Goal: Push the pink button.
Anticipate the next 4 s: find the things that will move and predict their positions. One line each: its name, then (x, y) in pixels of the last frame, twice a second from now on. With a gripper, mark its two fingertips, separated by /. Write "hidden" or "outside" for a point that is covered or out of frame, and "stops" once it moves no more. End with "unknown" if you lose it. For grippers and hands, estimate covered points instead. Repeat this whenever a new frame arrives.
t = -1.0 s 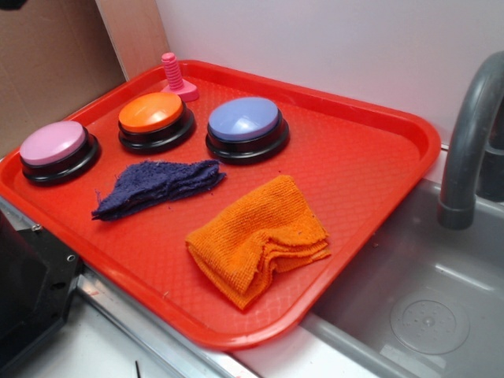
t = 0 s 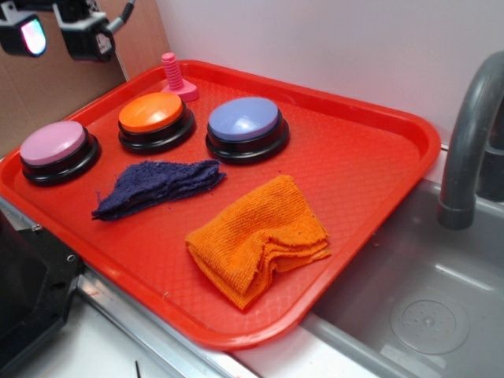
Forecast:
robot's right gripper: (38, 53)/(93, 57) (22, 97)/(83, 91) (25, 126)/(81, 122) (23, 141)/(77, 138) (23, 137)/(76, 137) (18, 132)/(70, 131) (9, 111)/(62, 109) (5, 99)/(60, 98) (11, 86)/(65, 84)

